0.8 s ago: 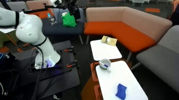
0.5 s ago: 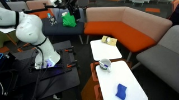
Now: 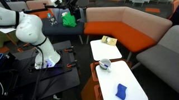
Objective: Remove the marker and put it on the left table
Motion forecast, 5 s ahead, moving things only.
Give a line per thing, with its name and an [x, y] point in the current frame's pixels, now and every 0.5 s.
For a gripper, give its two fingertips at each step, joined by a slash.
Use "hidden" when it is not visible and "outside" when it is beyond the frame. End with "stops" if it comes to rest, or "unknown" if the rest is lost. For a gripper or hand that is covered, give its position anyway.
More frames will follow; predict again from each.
gripper: [79, 22]/[73, 15] [97, 25]/[93, 19] [107, 39]/[106, 33] [106, 50]/[107, 43] [105, 53]/[106, 46] [105, 57]/[106, 50] [104, 64]/[105, 58] [106, 66]/[106, 60] [105, 67]/[105, 61] [103, 67]/[103, 63] [103, 66]/[103, 64]

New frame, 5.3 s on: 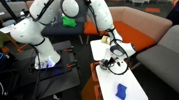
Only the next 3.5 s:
white marker with blue cap: [103, 64] [104, 63] [106, 58] [107, 51] [108, 50] [109, 52] stops
gripper: [103, 66]/[103, 65] [104, 65]/[105, 64] [105, 59]/[105, 58] [109, 50]/[108, 50] [107, 51]/[107, 50] [110, 52]/[109, 52] [111, 53]/[109, 53] [115, 52]/[110, 49]

